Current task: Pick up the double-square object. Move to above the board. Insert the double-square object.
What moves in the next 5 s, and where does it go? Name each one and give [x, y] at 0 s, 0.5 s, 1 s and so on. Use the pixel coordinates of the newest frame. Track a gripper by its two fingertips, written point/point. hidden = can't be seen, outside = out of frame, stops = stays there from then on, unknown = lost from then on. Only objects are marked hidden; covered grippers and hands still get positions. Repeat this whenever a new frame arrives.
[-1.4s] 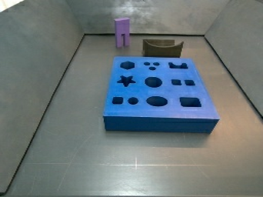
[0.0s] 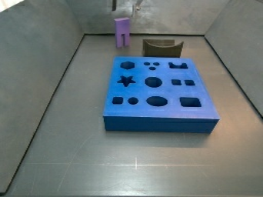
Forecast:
purple double-square peg: [122, 32] [122, 32] [122, 32] [123, 33] [124, 32] [125, 31] [129, 23] [134, 8] hidden hidden hidden
gripper: [134, 18]/[116, 12] [133, 25]/[119, 18] [131, 31]/[122, 24] [128, 30]/[125, 27] [128, 30]/[124, 27] [128, 30]/[124, 26] [136, 19]/[131, 16] [142, 2]/outside outside outside outside

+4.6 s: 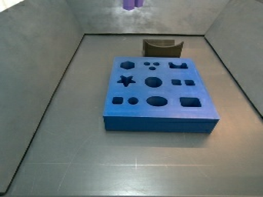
purple double-square peg: hidden hidden hidden hidden [143, 1] [153, 5] [162, 12] [168, 21] [176, 35] [181, 54] [187, 61]
gripper: outside outside outside outside outside outside outside [184, 10]/[168, 5] [191, 29]/[179, 24] [192, 51]/[184, 44] [197, 60]/[192, 53]

